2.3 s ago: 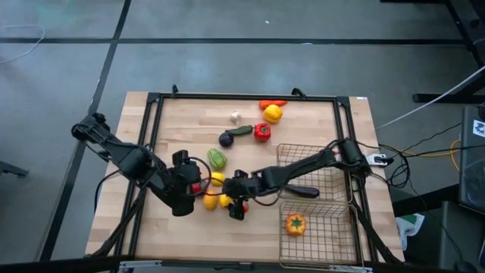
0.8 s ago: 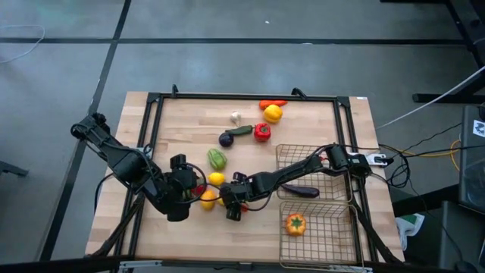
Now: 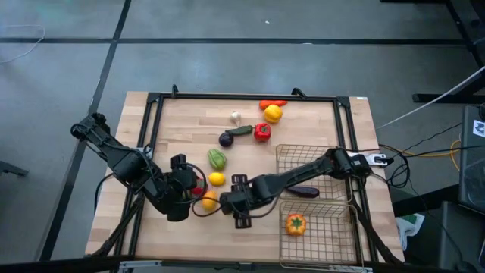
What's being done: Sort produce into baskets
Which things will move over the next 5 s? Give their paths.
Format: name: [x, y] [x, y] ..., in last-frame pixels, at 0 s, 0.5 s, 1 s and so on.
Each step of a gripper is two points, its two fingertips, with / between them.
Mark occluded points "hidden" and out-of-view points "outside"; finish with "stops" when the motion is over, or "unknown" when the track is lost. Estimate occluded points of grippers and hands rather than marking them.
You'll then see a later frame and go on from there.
robot's left gripper: [199, 179]/[200, 199] [203, 182]/[204, 202] [205, 184]/[206, 204] [211, 188]/[212, 208] [212, 189]/[213, 209] [212, 189]/[213, 209] [212, 190]/[213, 209] [229, 196]/[230, 217] [210, 190]/[220, 204] [203, 197]/[216, 206] [202, 198]/[216, 206]
robot's right gripper: [234, 210]/[233, 198] [258, 226]/[257, 212] [293, 254]/[291, 239] [307, 250]/[305, 237] [308, 240]/[305, 228] [308, 241]/[305, 227] [309, 244]/[304, 225] [310, 243]/[305, 224] [309, 235]/[306, 214] [308, 227]/[305, 205] [308, 226]/[305, 205]

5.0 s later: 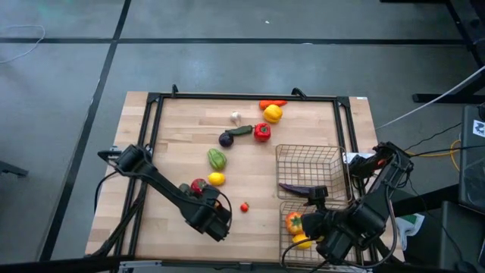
yellow lemon: [302, 241] [302, 241] [302, 241] [302, 241] [302, 241] [302, 241] [302, 241] [307, 245] [313, 251] stops
orange mango: hidden hidden hidden hidden [274, 226] [291, 230] [295, 227] [293, 237] [290, 248] stops
robot's left gripper: [202, 198]/[216, 206] [202, 198]/[216, 206] [205, 198]/[216, 205] [217, 204]/[226, 212] [261, 222]/[267, 234] [292, 226]/[296, 239] [294, 221]/[298, 236] [295, 215]/[299, 231] [295, 215]/[299, 231] [286, 207]/[289, 226] [251, 194]/[254, 211]
robot's right gripper: [308, 226]/[305, 205] [308, 226]/[305, 205] [309, 225]/[305, 204] [310, 219]/[309, 197] [318, 191]/[321, 171] [314, 189]/[317, 171] [312, 192]/[315, 173] stops

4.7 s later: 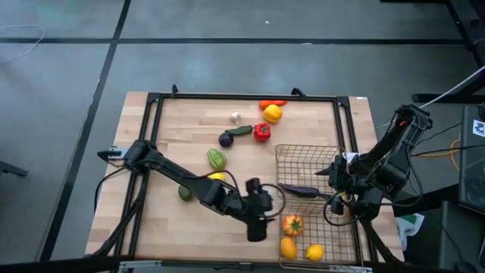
robot's left gripper: [272, 201]/[274, 219] [246, 195]/[249, 211] [245, 197]/[248, 212] [244, 199]/[246, 213] [243, 200]/[246, 213] [244, 205]/[246, 212] [254, 215]/[255, 223] [265, 233]/[266, 241] [290, 237]/[290, 246] [296, 239]/[295, 250] [296, 235]/[294, 248]

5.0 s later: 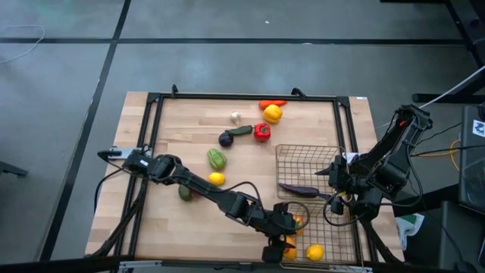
robot's left gripper: [296, 234]/[294, 247] [277, 211]/[276, 223] [247, 194]/[248, 205] [248, 192]/[249, 203] [247, 185]/[249, 195] [242, 177]/[244, 192] [232, 173]/[232, 188] [221, 173]/[218, 187] [215, 172]/[212, 185] [218, 174]/[216, 187] [216, 178]/[215, 188]

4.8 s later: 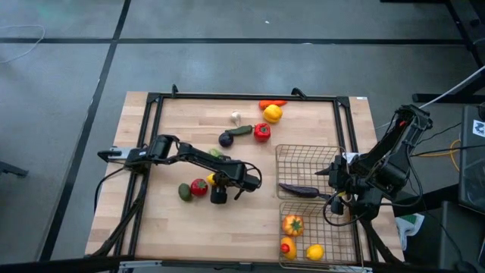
yellow lemon: [215, 180] [218, 187] [245, 201] [282, 215] [290, 226] [293, 232] [300, 239] [308, 237] stops
robot's left gripper: [216, 175]/[215, 186] [219, 185]/[219, 196] [248, 201]/[249, 212] [288, 215]/[288, 227] [297, 226]/[297, 239] [299, 229]/[297, 242] [298, 225]/[296, 241] [299, 220]/[297, 236] [293, 204]/[291, 221] [281, 171]/[281, 187] [271, 141]/[272, 156]
robot's right gripper: [313, 193]/[315, 175] [313, 193]/[315, 175] [313, 193]/[315, 175] [313, 193]/[315, 175] [313, 194]/[315, 175] [313, 193]/[315, 175] [313, 193]/[315, 175] [313, 193]/[315, 175] [313, 193]/[315, 175] [309, 195]/[311, 176] [296, 170]/[301, 153]

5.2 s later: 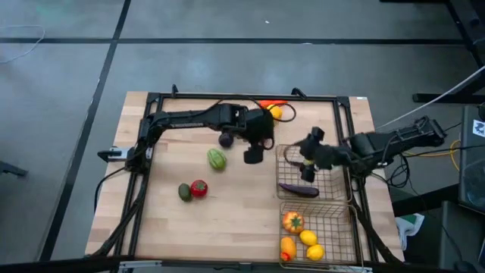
dark green cucumber: hidden hidden hidden hidden [239, 130] [239, 130] [239, 130] [238, 127] [238, 127] [236, 133] [235, 139]
robot's left gripper: [263, 134]/[264, 149] [244, 126]/[245, 140] [225, 130]/[227, 144] [219, 137]/[222, 149] [219, 140]/[222, 153] [216, 143]/[219, 156] stops
robot's right gripper: [290, 161]/[294, 144] [277, 147]/[280, 130] [265, 139]/[268, 124] [248, 135]/[251, 120] [235, 133]/[237, 118] [242, 130]/[245, 117] [243, 133]/[246, 120] [244, 131]/[246, 122] [246, 130]/[247, 124] [246, 138]/[247, 131] [243, 143]/[244, 136]

